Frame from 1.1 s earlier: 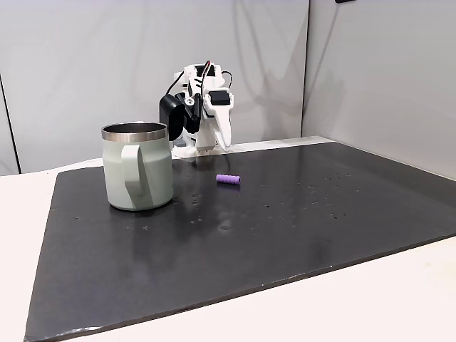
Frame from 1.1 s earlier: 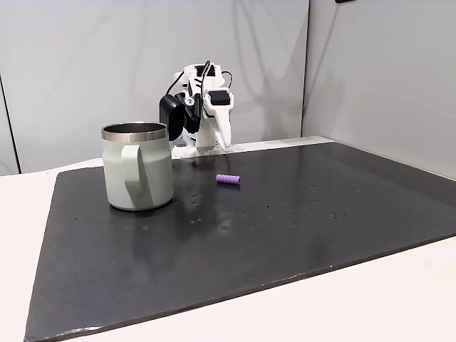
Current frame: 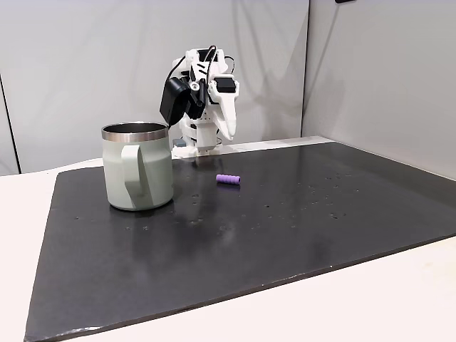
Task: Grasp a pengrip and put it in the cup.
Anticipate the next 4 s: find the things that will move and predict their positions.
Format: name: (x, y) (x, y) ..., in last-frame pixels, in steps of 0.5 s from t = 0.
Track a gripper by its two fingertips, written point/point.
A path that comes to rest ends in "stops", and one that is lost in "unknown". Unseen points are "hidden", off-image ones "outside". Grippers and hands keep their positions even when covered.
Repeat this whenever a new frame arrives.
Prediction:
purple pen grip: (228, 180) (228, 180) (228, 180) (228, 179) (228, 174) (221, 145) (183, 95) (140, 119) hidden
white robot gripper: (232, 136)/(231, 140) (221, 149)/(219, 151) (230, 165)/(224, 162) (230, 180)/(226, 174) (230, 179)/(227, 175) (223, 149)/(220, 146) (184, 98)/(185, 97) (140, 122)/(143, 120) (128, 128)/(137, 130)

